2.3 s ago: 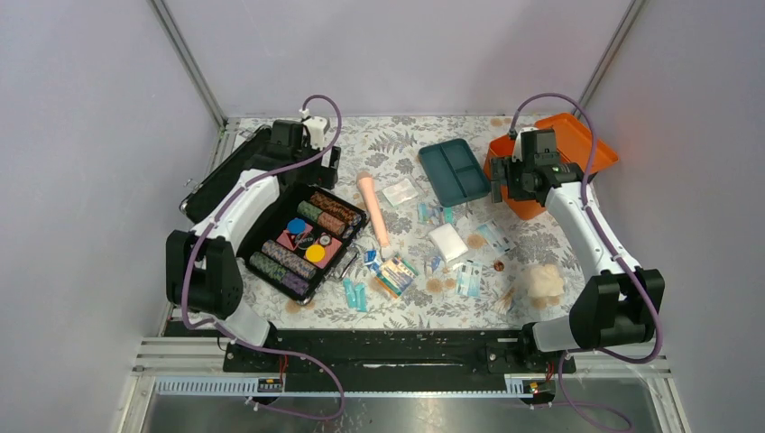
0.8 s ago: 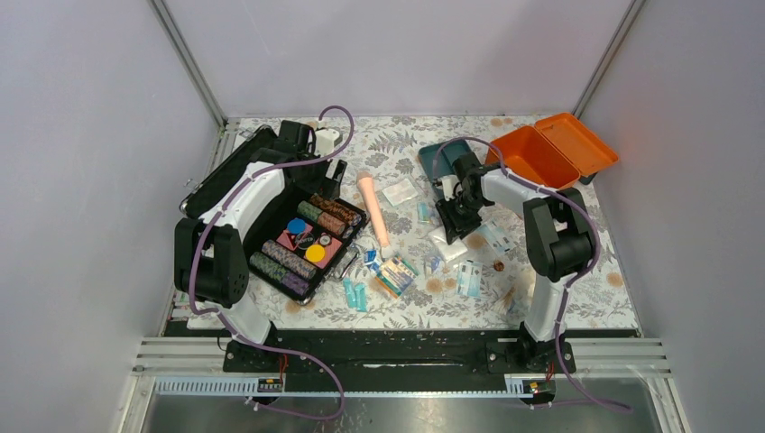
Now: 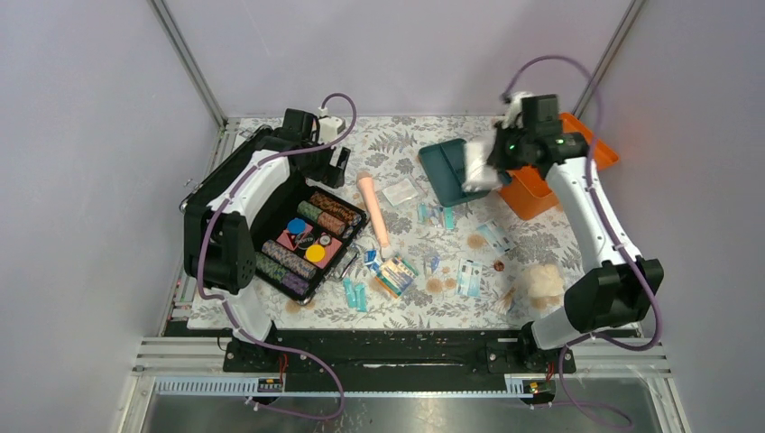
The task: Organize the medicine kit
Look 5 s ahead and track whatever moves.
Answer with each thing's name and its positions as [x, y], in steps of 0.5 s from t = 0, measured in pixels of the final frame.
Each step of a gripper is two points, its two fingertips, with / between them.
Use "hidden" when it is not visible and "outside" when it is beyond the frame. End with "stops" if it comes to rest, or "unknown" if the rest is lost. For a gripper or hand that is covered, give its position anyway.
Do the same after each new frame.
white gauze packet: [479, 165] [490, 161] [500, 157] [507, 155] [507, 157] stops
robot's left gripper: [318, 171]/[343, 182] [317, 169]/[342, 179] [311, 176]/[337, 187] [310, 180]/[336, 193] [311, 179]/[336, 194] [312, 179]/[337, 193] [327, 136]/[355, 147] [337, 158]/[363, 167] [336, 166]/[362, 174] [331, 163]/[357, 171] [326, 166]/[353, 174]
robot's right gripper: [488, 163]/[488, 163] [541, 138]/[541, 138] [531, 153]/[531, 153] [511, 158]/[511, 159] [506, 156]/[512, 163] [504, 150]/[514, 161] [502, 126]/[524, 136] [499, 232]/[514, 220] [513, 280]/[512, 264] [511, 289]/[506, 280] [514, 292]/[508, 285]

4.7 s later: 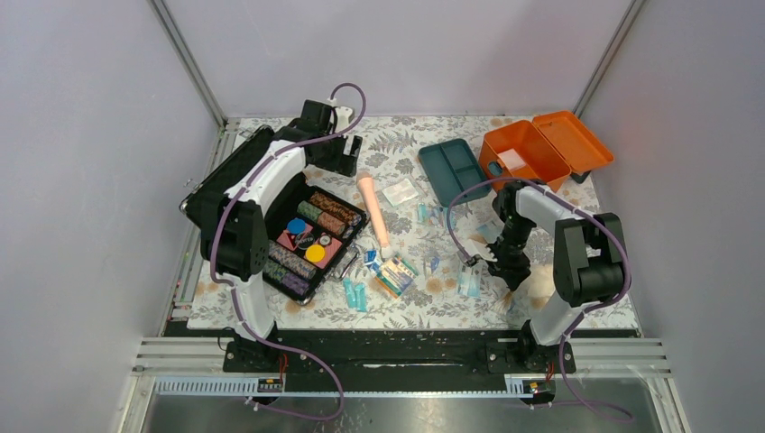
small clear bag of swabs: [508, 297] [508, 297] [499, 274] [510, 202] [520, 143] [515, 156] [522, 169] stops
robot's left gripper: [328, 164]/[355, 172] [326, 166]/[353, 174] [325, 166]/[352, 174] [323, 158]/[350, 167] [315, 157]/[342, 169] [305, 161]/[332, 174] [304, 162]/[331, 177] [310, 162]/[336, 177] [325, 153]/[352, 166] [325, 162]/[351, 175] [325, 163]/[351, 175]
robot's right gripper: [513, 291]/[507, 283] [514, 295]/[509, 289] [509, 274]/[509, 274] [498, 170]/[498, 170] [528, 133]/[528, 133] [525, 145]/[525, 145] [520, 169]/[520, 169] [519, 159]/[524, 167] [506, 164]/[523, 165] [522, 285]/[531, 275] [535, 282]/[540, 275]

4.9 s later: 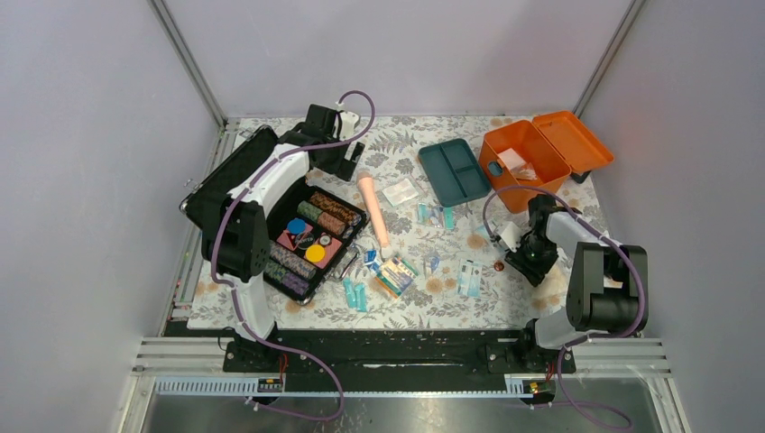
beige gloves packet: [546, 282] [525, 231] [514, 150] [526, 168] [531, 177] stops
robot's left gripper: [325, 162]/[351, 175] [325, 163]/[351, 176] [325, 162]/[351, 175] [322, 166]/[347, 179] [319, 165]/[345, 179] [318, 166]/[345, 180] [318, 167]/[344, 181] [320, 174]/[346, 188] [296, 189]/[324, 188] [291, 199]/[318, 195] [277, 187]/[305, 184]
robot's right gripper: [534, 284]/[541, 275] [517, 225]/[517, 225] [515, 132]/[515, 132] [529, 158]/[529, 158] [536, 181]/[536, 181] [524, 183]/[540, 186] [520, 145]/[543, 150] [455, 189]/[465, 180] [413, 235]/[420, 224] [399, 255]/[407, 244] [400, 264]/[403, 260]

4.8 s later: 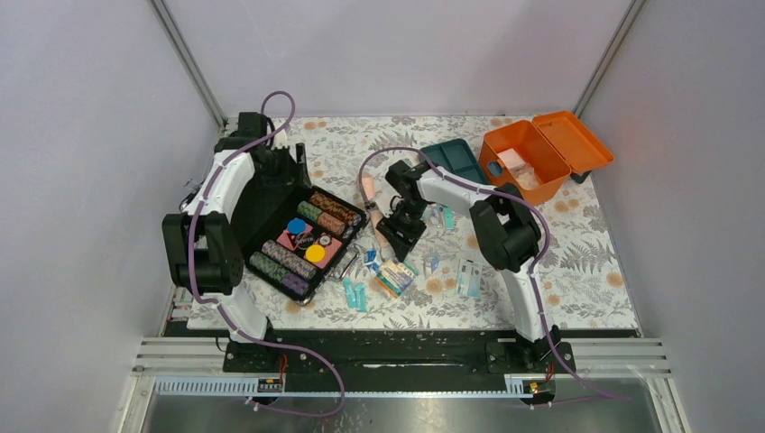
colourful bandage pack: [396, 276] [402, 239] [449, 166] [508, 133] [522, 145] [513, 153] stops
robot's left gripper: [282, 188]/[310, 185] [280, 188]/[307, 184] [300, 171]/[326, 172] [314, 165]/[339, 169] [312, 165]/[338, 170] [310, 168]/[335, 175] [312, 170]/[338, 178] [313, 142]/[339, 153] [321, 169]/[347, 174] [323, 173]/[348, 178] [314, 195]/[339, 204]
robot's right gripper: [400, 261]/[408, 251] [406, 255]/[406, 255] [440, 148]/[440, 148] [553, 114]/[553, 114] [532, 141]/[532, 141] [516, 142]/[516, 142] [512, 139]/[522, 133] [484, 109]/[501, 98] [433, 202]/[439, 189] [433, 204]/[433, 191] [438, 223]/[437, 210]

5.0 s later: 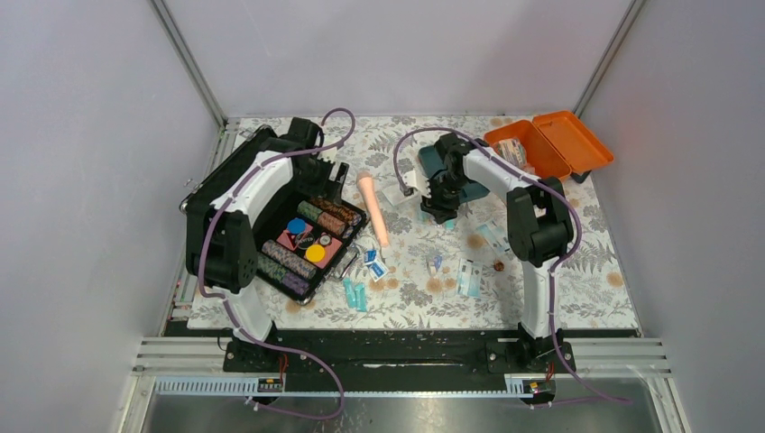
clear packet with teal ends: [436, 215] [434, 217] [430, 204] [476, 171] [528, 159] [535, 173] [535, 177] [533, 176] hidden [533, 176] [533, 176]
robot's left gripper: [314, 195]/[339, 203] [313, 178]/[338, 187] [315, 181]/[341, 189] [321, 178]/[347, 184] [321, 178]/[347, 184] [320, 178]/[346, 186] [321, 181]/[346, 190] [322, 181]/[348, 189] [324, 178]/[349, 187] [315, 177]/[341, 181] [315, 176]/[340, 179]
robot's right gripper: [438, 223]/[436, 211] [431, 226]/[428, 212] [428, 212]/[428, 212] [456, 147]/[456, 147] [535, 144]/[535, 144] [535, 169]/[535, 169] [531, 164]/[542, 169] [495, 143]/[516, 146] [436, 207]/[453, 202] [429, 240]/[441, 236] [431, 249]/[435, 247]

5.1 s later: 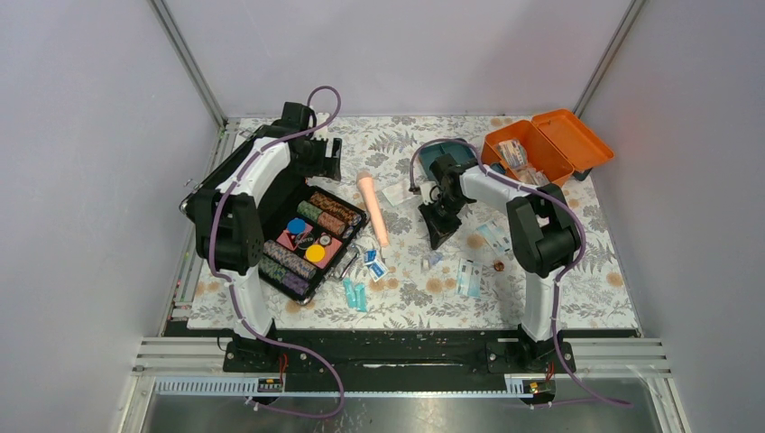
small clear bag with blue and white item: [432, 260] [450, 229] [494, 190] [527, 162] [523, 163] stops
robot's left gripper: [314, 176]/[340, 178] [315, 176]/[340, 179] [314, 168]/[339, 172] [311, 171]/[337, 176] [311, 175]/[336, 180] [312, 175]/[337, 180] [326, 184]/[348, 196] [330, 212]/[347, 230] [346, 202]/[363, 220] [363, 188]/[381, 205] [359, 181]/[378, 196]
robot's right gripper: [433, 248]/[433, 248] [439, 211]/[439, 211] [527, 119]/[527, 119] [529, 156]/[529, 156] [509, 161]/[521, 160] [503, 145]/[525, 145] [462, 153]/[483, 145] [447, 178]/[465, 170] [449, 187]/[467, 179] [469, 154]/[485, 148] [462, 160]/[474, 155]

